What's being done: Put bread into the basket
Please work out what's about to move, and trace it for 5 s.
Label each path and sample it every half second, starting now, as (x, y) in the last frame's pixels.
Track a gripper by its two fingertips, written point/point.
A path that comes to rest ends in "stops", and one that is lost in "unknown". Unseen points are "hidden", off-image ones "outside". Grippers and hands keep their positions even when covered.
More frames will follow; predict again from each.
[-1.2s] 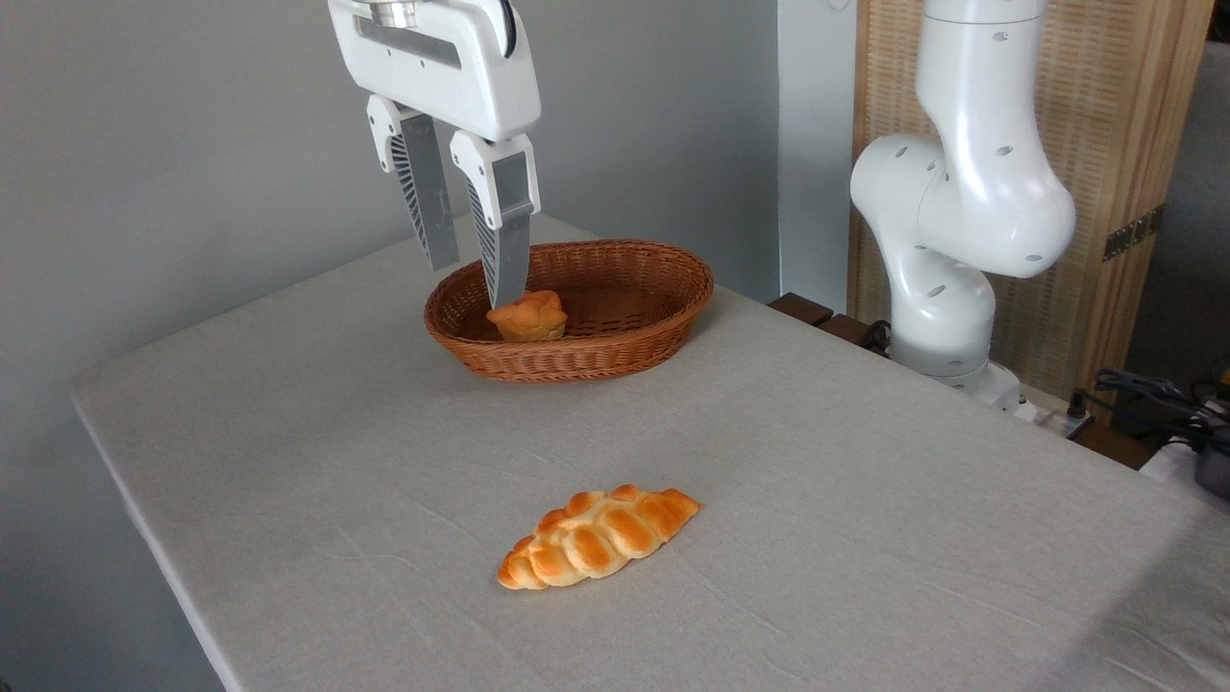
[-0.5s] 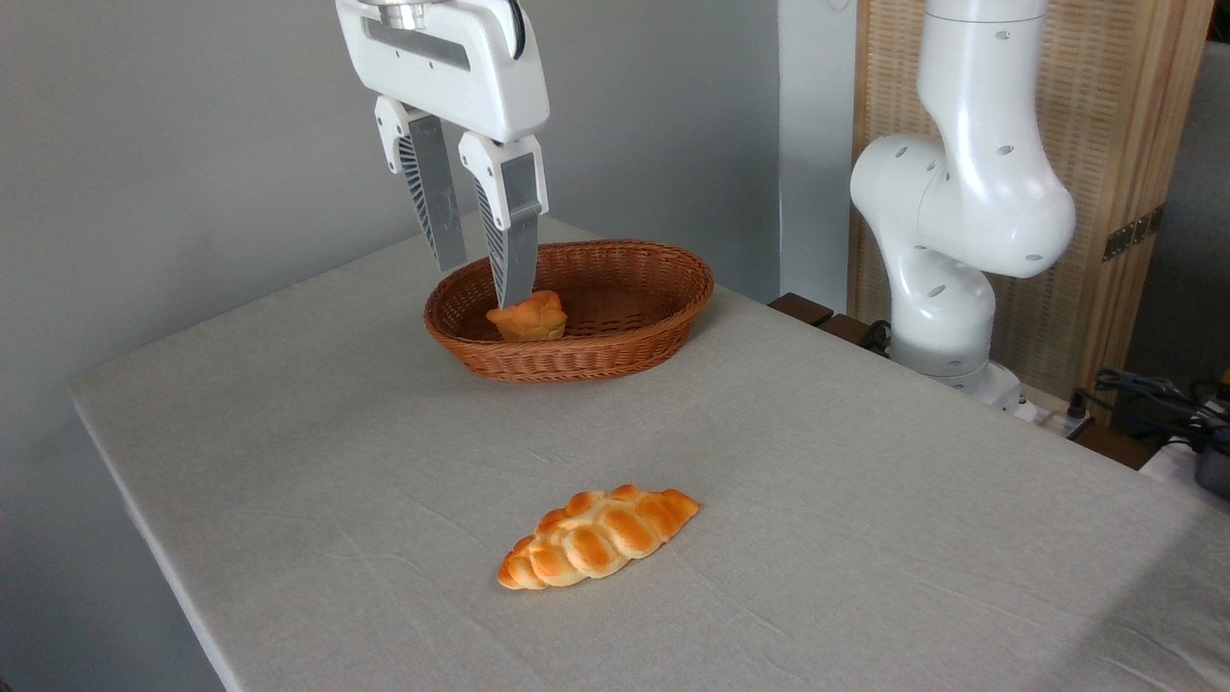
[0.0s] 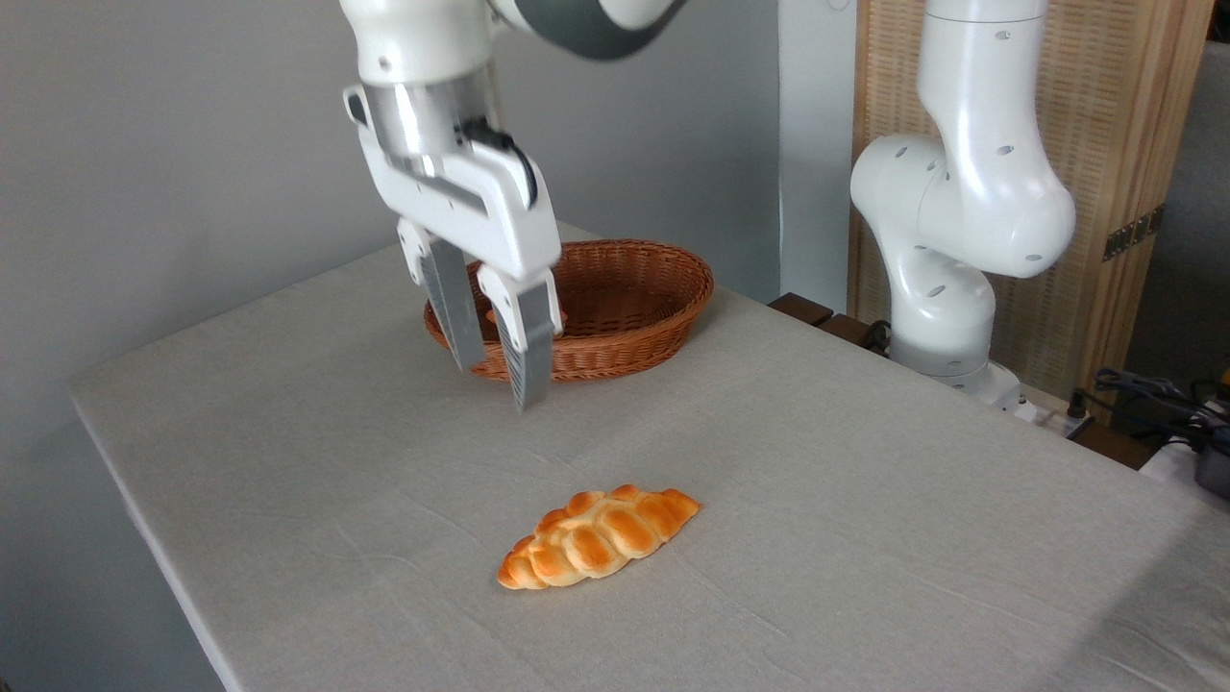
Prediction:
braided bread loaf: (598, 536) (598, 536) (598, 536) (598, 536) (598, 536) (598, 536) (553, 479) (561, 292) (590, 273) (610, 299) (600, 309)
robot gripper: (473, 367)/(532, 406) (534, 415)/(586, 457) (550, 457)/(596, 506) (562, 478)/(604, 526) (574, 499)/(611, 546) (582, 510)/(607, 542) (545, 454)/(565, 478) (551, 271)/(567, 290) (579, 259)/(593, 273) (600, 286)/(617, 300) (570, 267)/(602, 295)

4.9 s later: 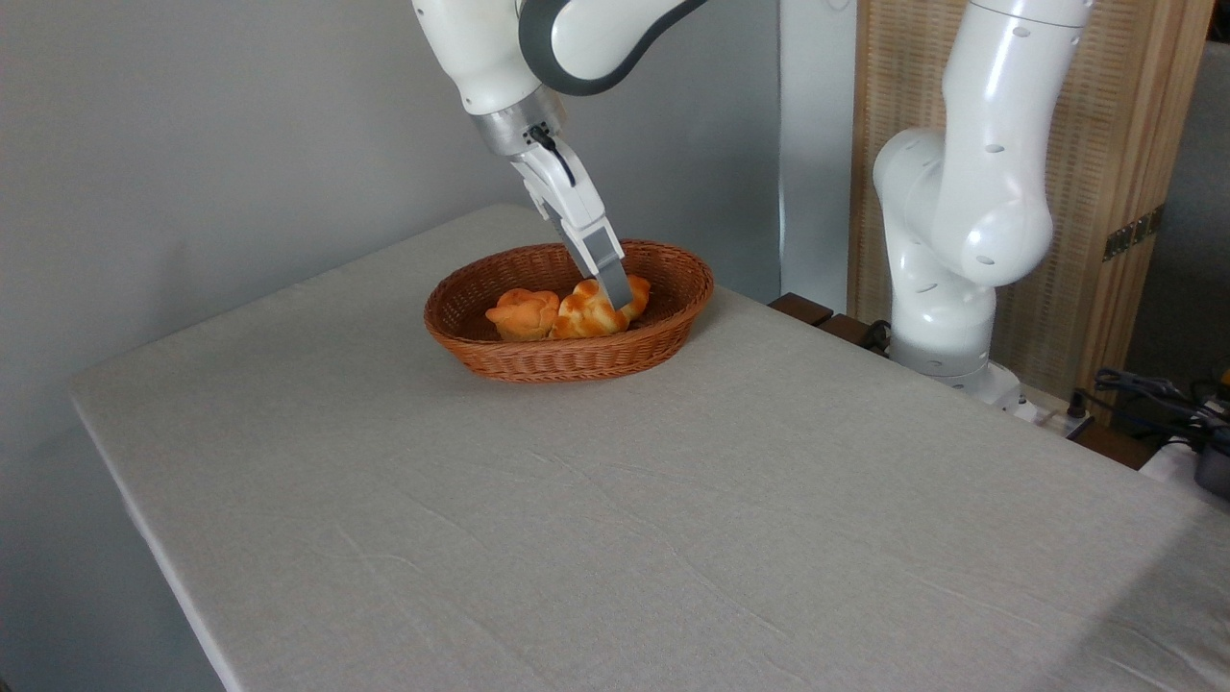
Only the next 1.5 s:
robot gripper: (592, 283)/(623, 306) (482, 237)/(527, 278) (428, 259)/(485, 303) (442, 288)/(502, 327)

